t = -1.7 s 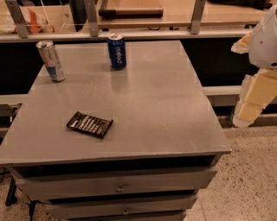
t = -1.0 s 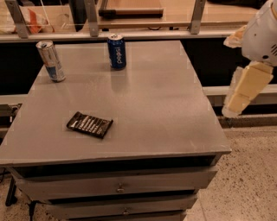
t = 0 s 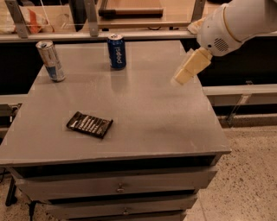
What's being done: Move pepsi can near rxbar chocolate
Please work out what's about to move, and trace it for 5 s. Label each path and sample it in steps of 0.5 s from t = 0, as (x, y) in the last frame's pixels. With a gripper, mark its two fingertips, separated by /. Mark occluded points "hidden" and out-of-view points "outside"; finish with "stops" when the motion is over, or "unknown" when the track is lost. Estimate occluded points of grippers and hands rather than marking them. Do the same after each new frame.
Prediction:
robot gripper: (174, 82)/(189, 28) (171, 82)/(188, 30) (166, 81)/(186, 34) (160, 80)/(183, 39) (151, 80)/(175, 44) (141, 80)/(164, 45) (133, 77)/(155, 43) (125, 75)/(144, 41) (119, 73)/(136, 39) (116, 71)/(134, 38) (114, 69)/(133, 38)

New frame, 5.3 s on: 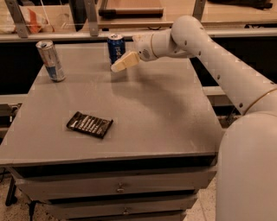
blue pepsi can: (117, 52) (117, 52) (117, 52) (119, 50) (121, 48) (124, 45) (124, 46) (118, 53) (109, 63) (105, 72) (101, 82)
robot gripper: (113, 69)/(133, 38) (113, 65)/(130, 39) (113, 58)/(123, 44) (115, 56)/(125, 42) (117, 54)/(127, 40) (122, 52)/(130, 37) (122, 53)/(130, 37) (116, 60)/(125, 42) (109, 70)/(116, 52) (105, 80)/(112, 60) (102, 91)/(108, 67)

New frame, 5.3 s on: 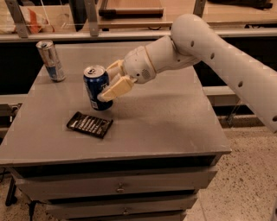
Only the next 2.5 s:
robot gripper: (100, 98)/(105, 73) (101, 99)/(107, 74) (102, 101)/(108, 76) (102, 98)/(107, 74) (107, 101)/(109, 70) (115, 107)/(112, 64)

